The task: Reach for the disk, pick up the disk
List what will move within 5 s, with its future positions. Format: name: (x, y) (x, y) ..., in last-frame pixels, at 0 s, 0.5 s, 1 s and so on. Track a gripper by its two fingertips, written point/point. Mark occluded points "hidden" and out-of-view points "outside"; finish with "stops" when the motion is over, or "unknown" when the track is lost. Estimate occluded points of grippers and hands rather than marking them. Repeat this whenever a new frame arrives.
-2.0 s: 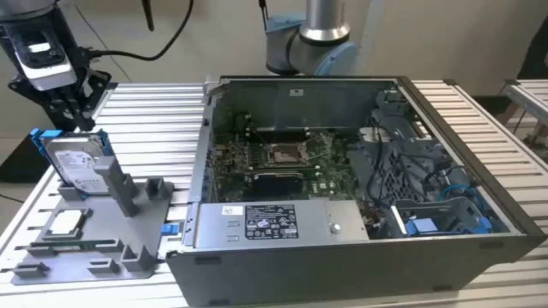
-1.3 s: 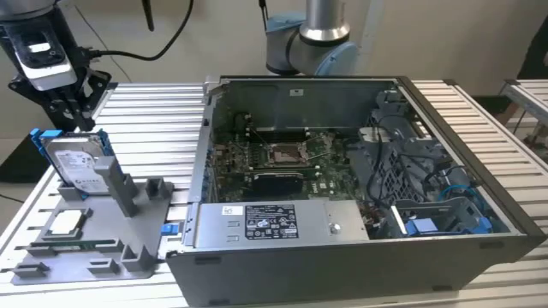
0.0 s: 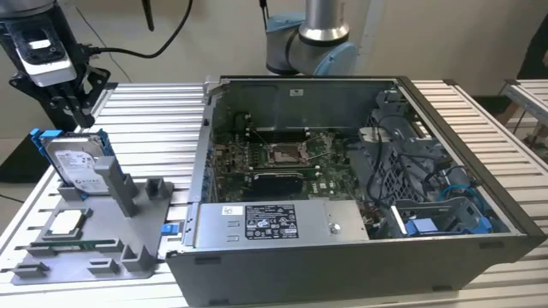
gripper: (87, 125)/(87, 125) (80, 124)/(80, 124) (73, 123)/(73, 123) (63, 123)/(63, 123) (54, 123)/(54, 123) (49, 124)/(49, 124) stops

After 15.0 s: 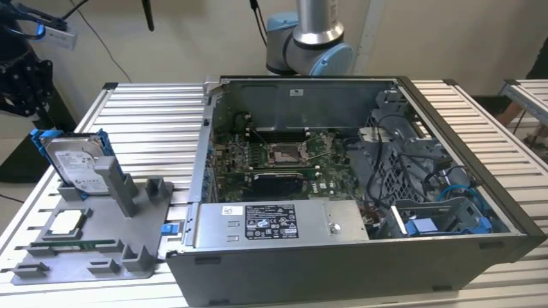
gripper: (46, 129)/(46, 129) (46, 129)/(46, 129) (46, 129)/(46, 129) (56, 107)/(26, 140) (56, 107)/(26, 140) (57, 109)/(28, 142) (60, 113)/(32, 146) (62, 117)/(36, 150) (65, 121)/(39, 154) (67, 124)/(42, 158) (69, 128)/(46, 162)

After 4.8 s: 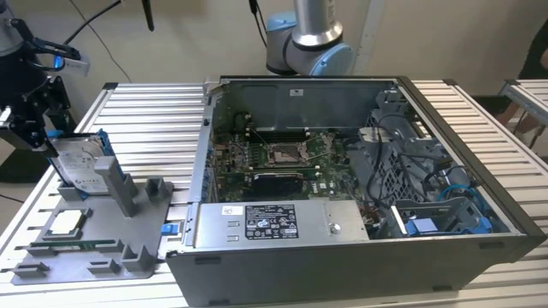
gripper: (69, 127)/(45, 160) (71, 130)/(48, 164) (73, 134)/(51, 167) (76, 137)/(55, 170) (77, 140)/(57, 173) (79, 141)/(60, 175) (80, 141)/(61, 175) (75, 162)/(75, 162) stops

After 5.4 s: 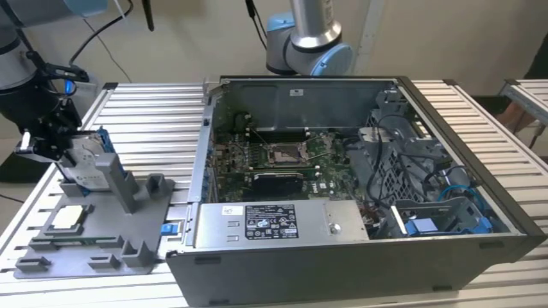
gripper: (74, 161)/(74, 161) (73, 161)/(73, 161) (74, 161)/(74, 161) (74, 161)/(74, 161) (73, 162)/(73, 162) (73, 161)/(73, 161) (72, 160)/(72, 160) (70, 158)/(70, 158) (69, 157)/(69, 157) (67, 155)/(67, 155) (66, 153)/(66, 153)

